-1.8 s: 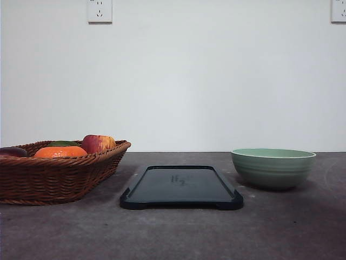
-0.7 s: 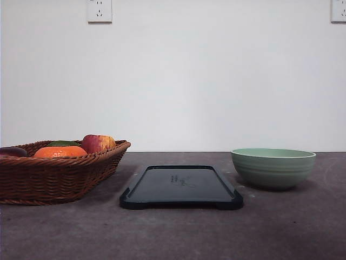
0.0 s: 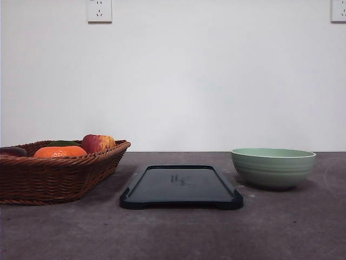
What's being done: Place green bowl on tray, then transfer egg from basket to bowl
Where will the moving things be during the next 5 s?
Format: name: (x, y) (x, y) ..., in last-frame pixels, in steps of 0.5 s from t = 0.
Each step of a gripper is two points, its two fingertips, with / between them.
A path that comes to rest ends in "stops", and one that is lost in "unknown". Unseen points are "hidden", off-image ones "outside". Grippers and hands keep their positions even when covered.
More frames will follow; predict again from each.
green bowl: (274, 168) (274, 168) (274, 168) (274, 168) (274, 168) (273, 168) (266, 143) (218, 122) (184, 143) (181, 163) (179, 165)
robot's left gripper: outside (36, 15)/(36, 15) (36, 21)/(48, 10) (36, 21)/(48, 10) (37, 21)/(48, 10) (37, 21)/(48, 10) (37, 21)/(48, 10) (37, 21)/(48, 10) (37, 21)/(48, 10) (37, 21)/(48, 10) (34, 24)/(46, 13)
robot's right gripper: outside (286, 44)/(287, 45) (282, 49)/(300, 58) (307, 88)/(330, 94) (296, 139)/(318, 144) (303, 168)/(303, 168) (286, 131)/(286, 131) (224, 122)/(224, 122) (206, 151)/(206, 151) (197, 162)/(208, 165) (189, 95)/(200, 99)

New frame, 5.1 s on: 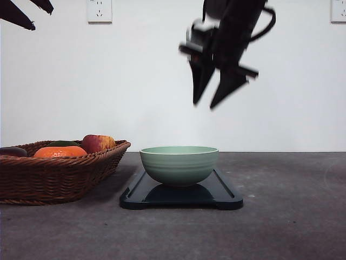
brown egg: hidden hidden hidden hidden hidden hidden hidden hidden hidden (63, 103) (130, 83)
robot's left gripper: (35, 24)/(46, 13) (30, 29)/(43, 18) (28, 32)/(40, 20) (21, 63)/(37, 55) (48, 119)/(71, 115) (54, 157)/(77, 157) (53, 173)/(72, 173) (57, 173)/(67, 173) (55, 173)/(66, 173) (64, 120)/(74, 119) (139, 78)/(148, 75)
robot's right gripper: (190, 102)/(201, 105) (210, 90)/(221, 94) (255, 94)/(268, 98) (273, 70)/(286, 76) stops

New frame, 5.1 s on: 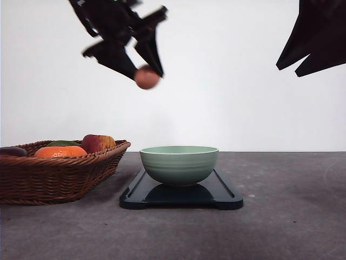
brown egg: (146, 77) (172, 128) (177, 153) hidden hidden hidden hidden hidden hidden hidden hidden
robot's left gripper: (152, 81)/(161, 77) (180, 135)/(190, 133) (185, 164)/(195, 163) (182, 170)/(199, 167) (182, 149)/(200, 145) (158, 94)/(174, 88) (88, 80)/(105, 72) (50, 81)/(50, 81) (51, 80)/(51, 80) outside outside
robot's right gripper: (273, 70)/(286, 75) (273, 70)/(286, 75) (273, 70)/(286, 75) (275, 73)/(288, 78) (277, 76)/(290, 81) (277, 77)/(291, 83) (277, 77)/(291, 83) (287, 84)/(287, 84) (284, 80)/(284, 80) stops

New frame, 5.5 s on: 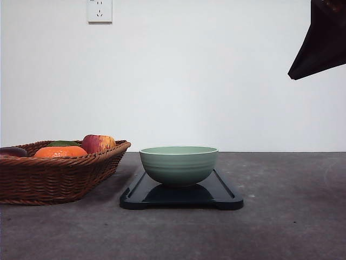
robot's right gripper: (283, 79)/(284, 79) (295, 70)/(296, 70) outside outside stops

